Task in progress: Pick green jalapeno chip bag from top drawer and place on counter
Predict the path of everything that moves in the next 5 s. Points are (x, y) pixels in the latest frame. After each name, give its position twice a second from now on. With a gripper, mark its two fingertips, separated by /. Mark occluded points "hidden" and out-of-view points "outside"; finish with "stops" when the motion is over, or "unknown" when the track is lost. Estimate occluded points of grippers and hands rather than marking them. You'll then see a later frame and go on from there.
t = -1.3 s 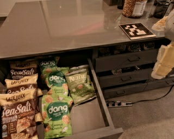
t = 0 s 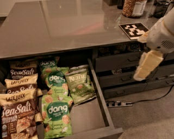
robot gripper with yellow fingers: (137, 79)/(138, 40) (125, 80)/(129, 44) (120, 81)/(125, 45) (101, 83)/(106, 49) (83, 85)/(90, 54) (81, 87)/(90, 58) (78, 89)/(89, 63) (75, 91)/(88, 67) (73, 94)/(86, 70) (71, 94)/(84, 70) (70, 94)/(83, 71)

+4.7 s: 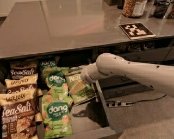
green Kettle jalapeno chip bag: (80, 87) (80, 87) (80, 87) (80, 87) (80, 88) (79, 88) (78, 88) (77, 87) (74, 82) (72, 79) (70, 78)
green Dang coconut rice chip bag: (57, 116) (57, 116) (57, 116) (57, 116) (57, 117) (57, 117) (57, 117) (56, 117) (53, 116) (52, 116) (54, 119)
robot gripper with yellow fingers: (70, 94)/(83, 70) (70, 95)/(83, 72) (70, 96)/(83, 74) (70, 97)/(82, 77) (71, 96)/(80, 82) (72, 95)/(78, 85) (73, 93)/(76, 88) (72, 91)/(75, 86) (69, 86)/(72, 80) (66, 82)/(70, 76) (64, 82)/(69, 75)

